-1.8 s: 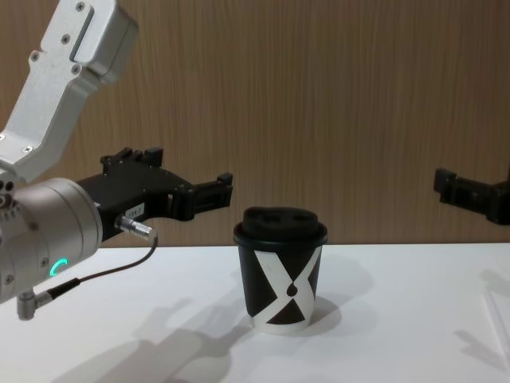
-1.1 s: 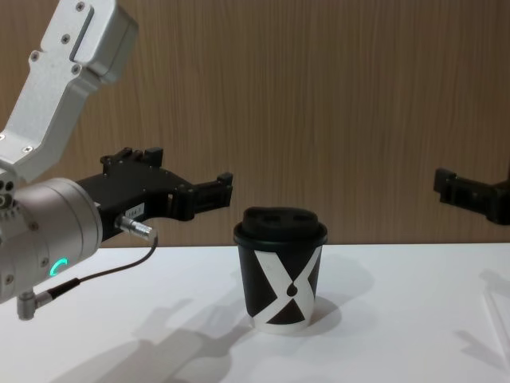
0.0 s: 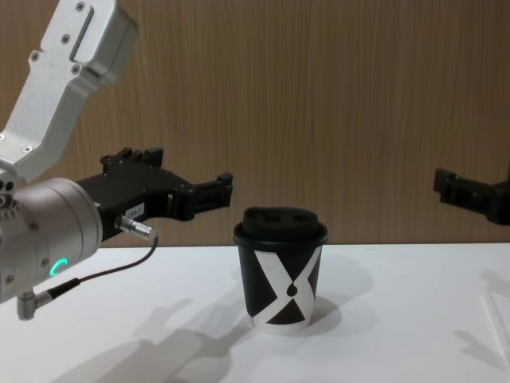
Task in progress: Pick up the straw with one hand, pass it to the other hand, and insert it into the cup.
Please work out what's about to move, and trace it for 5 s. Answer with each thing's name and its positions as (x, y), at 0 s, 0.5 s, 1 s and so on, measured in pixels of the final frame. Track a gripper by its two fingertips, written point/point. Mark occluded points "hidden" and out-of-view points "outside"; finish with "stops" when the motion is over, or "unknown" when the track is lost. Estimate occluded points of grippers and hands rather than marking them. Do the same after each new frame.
right gripper: (439, 183)/(508, 168) (439, 183)/(508, 168) (439, 183)/(508, 168) (439, 183)/(508, 168) (445, 181)/(508, 170) (453, 203)/(508, 197) (468, 252)/(508, 248) (488, 294)/(508, 291) (488, 324)/(508, 321) (489, 346)/(508, 343) (494, 353)/(508, 350)

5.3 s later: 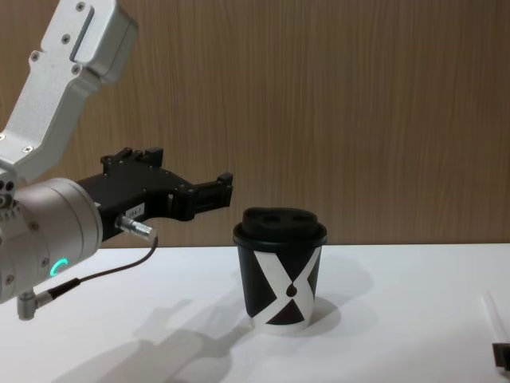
white straw: (499, 334) (497, 327) (496, 326) (486, 325) (475, 313) (476, 263) (472, 187) (447, 109) (418, 42) (396, 20) (363, 18)
right gripper: (497, 355)/(508, 352) (508, 353)/(508, 352) outside outside outside outside (507, 218)/(508, 214) (465, 130)/(472, 126) (428, 55)/(435, 52) (386, 5)/(394, 2) (341, 0)/(349, 0)

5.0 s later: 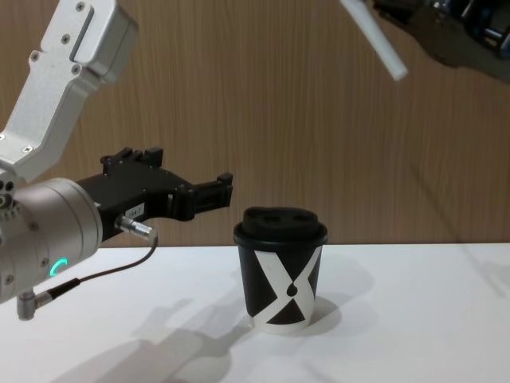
white straw: (363, 18) (344, 19) (335, 18) stops
left gripper: (227, 188)/(157, 160) (227, 188)/(157, 160) (226, 172)/(157, 149) (218, 130)/(152, 121) (206, 80)/(146, 86) (194, 29)/(140, 52) (188, 0)/(145, 20) (195, 0)/(157, 7) outside outside outside
right gripper: (341, 0)/(349, 0) (320, 0)/(328, 0) (310, 0)/(318, 0) stops

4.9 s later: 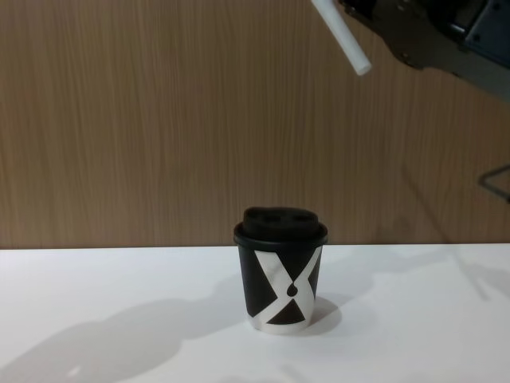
white straw: (331, 18) (331, 18) (331, 18) (331, 18) (331, 18) (331, 18) (330, 18) (327, 16) (323, 24) (286, 67) (271, 89)
right gripper: (307, 0)/(315, 0) (307, 0)/(315, 0) (307, 0)/(315, 0) (307, 0)/(315, 0) (307, 0)/(315, 0) (307, 0)/(315, 0) (307, 0)/(315, 0) (307, 0)/(315, 0) (307, 0)/(318, 0) (309, 0)/(324, 0) (311, 0)/(327, 0)

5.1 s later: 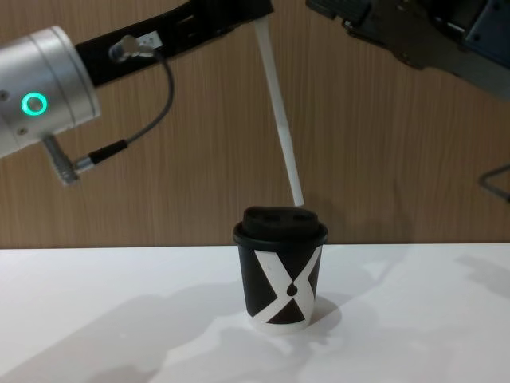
white straw: (274, 87) (278, 75) (271, 75) (264, 78) (264, 83) (268, 88) (273, 92) (301, 104) (332, 106) (332, 99) (321, 93)
left gripper: (268, 2)/(261, 5) (278, 0)/(272, 0) (274, 1)/(267, 1) (268, 1)/(262, 4) (267, 7)/(261, 9) (271, 12)/(265, 14) (277, 17)/(270, 18) (305, 35)/(299, 36) (339, 45)/(332, 46) (338, 36)/(331, 38) (327, 27)/(321, 28)

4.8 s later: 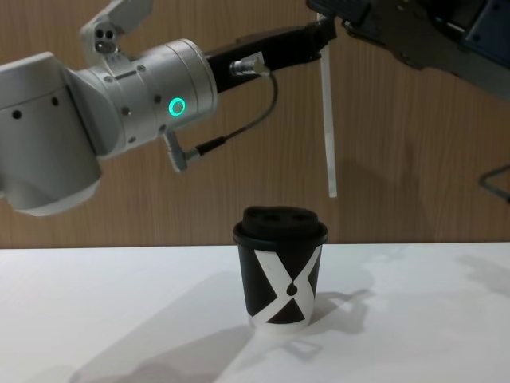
white straw: (326, 94) (313, 91) (303, 91) (297, 94) (293, 99) (294, 103) (297, 105) (300, 108) (300, 113) (300, 135) (302, 168)
left gripper: (332, 29)/(326, 30) (320, 24)/(313, 25) (309, 24)/(303, 25) (304, 27)/(298, 27) (300, 35)/(293, 36) (300, 40)/(294, 41) (304, 43)/(297, 44) (306, 48)/(300, 49) (307, 56)/(300, 57) (308, 72)/(296, 73) (315, 82)/(278, 86)

